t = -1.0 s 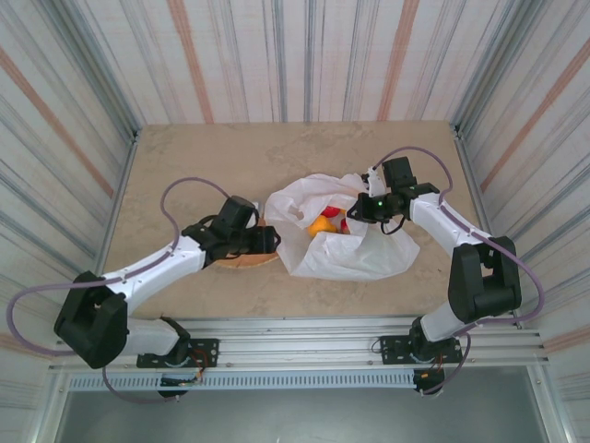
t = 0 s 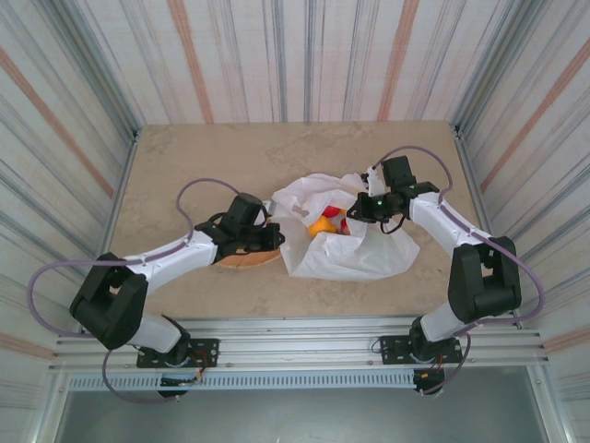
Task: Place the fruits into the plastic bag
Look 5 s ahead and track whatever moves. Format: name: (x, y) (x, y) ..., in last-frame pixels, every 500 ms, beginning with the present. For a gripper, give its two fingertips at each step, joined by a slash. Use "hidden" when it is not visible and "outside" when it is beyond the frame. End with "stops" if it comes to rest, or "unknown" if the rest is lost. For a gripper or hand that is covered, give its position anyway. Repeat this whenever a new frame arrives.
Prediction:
white plastic bag: (340, 229) (345, 228) (336, 213) (329, 211) (323, 205) (318, 192) (311, 196) (309, 195) (307, 195) stops
yellow-orange fruit: (322, 227) (326, 221) (317, 210) (321, 209) (319, 204) (301, 191) (303, 197) (302, 198) (301, 198) hidden hidden
red apple: (330, 210) (323, 209) (313, 198) (310, 196) (306, 190) (301, 175) (297, 179) hidden hidden hidden hidden
round orange: (348, 211) (347, 208) hidden hidden hidden (324, 189) hidden (329, 192) stops
red fruit: (348, 225) (352, 222) (339, 230) hidden hidden (329, 216) hidden hidden hidden hidden hidden
robot's left gripper: (284, 239)/(284, 239) (300, 219)/(300, 219) (298, 197)/(298, 197) (291, 182)/(291, 182) (287, 168)/(287, 168) (289, 163)/(289, 163) (283, 166)/(288, 165) (271, 166)/(289, 165) (245, 162)/(273, 164) (187, 191)/(220, 185) (165, 207)/(198, 201)
robot's right gripper: (348, 215)/(348, 215) (360, 202)/(360, 202) (367, 186)/(367, 186) (363, 179)/(363, 179) (351, 179)/(351, 179) (350, 174)/(350, 174) (347, 178)/(349, 179) (345, 170)/(355, 172) (359, 154)/(382, 158) (382, 175)/(415, 181) (390, 202)/(421, 209)

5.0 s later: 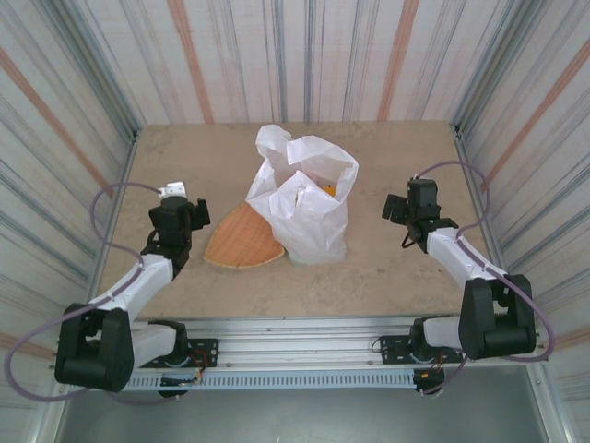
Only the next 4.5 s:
robot's left gripper: (165, 207)/(198, 201) (172, 208)/(205, 206) (179, 208)/(210, 208) stops

